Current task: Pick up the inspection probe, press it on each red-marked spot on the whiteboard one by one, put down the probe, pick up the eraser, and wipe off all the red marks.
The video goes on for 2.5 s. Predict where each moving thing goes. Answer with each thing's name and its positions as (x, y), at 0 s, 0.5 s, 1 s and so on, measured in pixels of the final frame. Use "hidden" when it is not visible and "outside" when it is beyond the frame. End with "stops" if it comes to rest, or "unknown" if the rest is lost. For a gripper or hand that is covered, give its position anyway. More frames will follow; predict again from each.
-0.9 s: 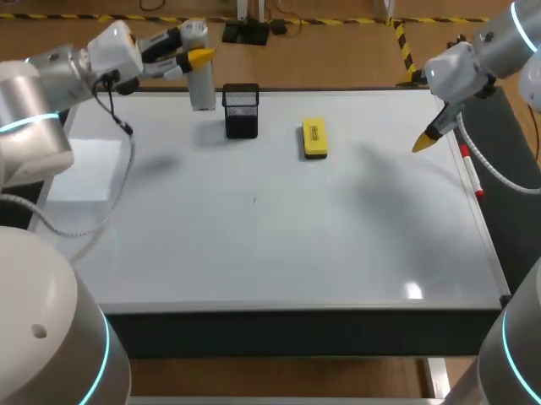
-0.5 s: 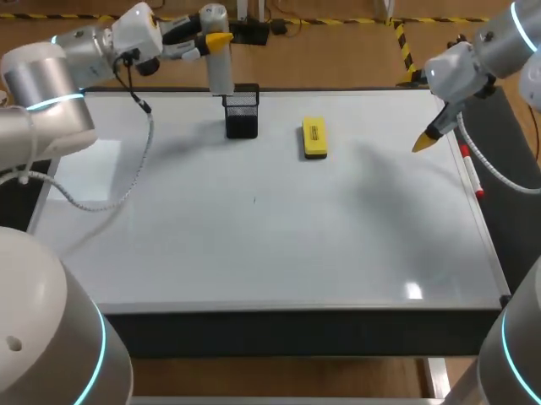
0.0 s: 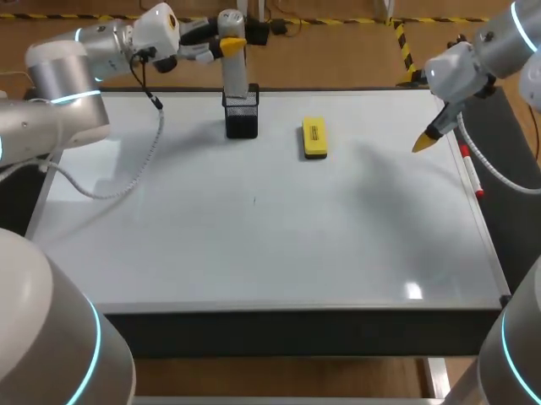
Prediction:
gray inspection probe: (234, 54) (236, 66) (239, 77) (239, 85) (239, 90) (240, 92)
robot's left gripper: (238, 28) (241, 36) (243, 54) (243, 61) (243, 66) (244, 67)

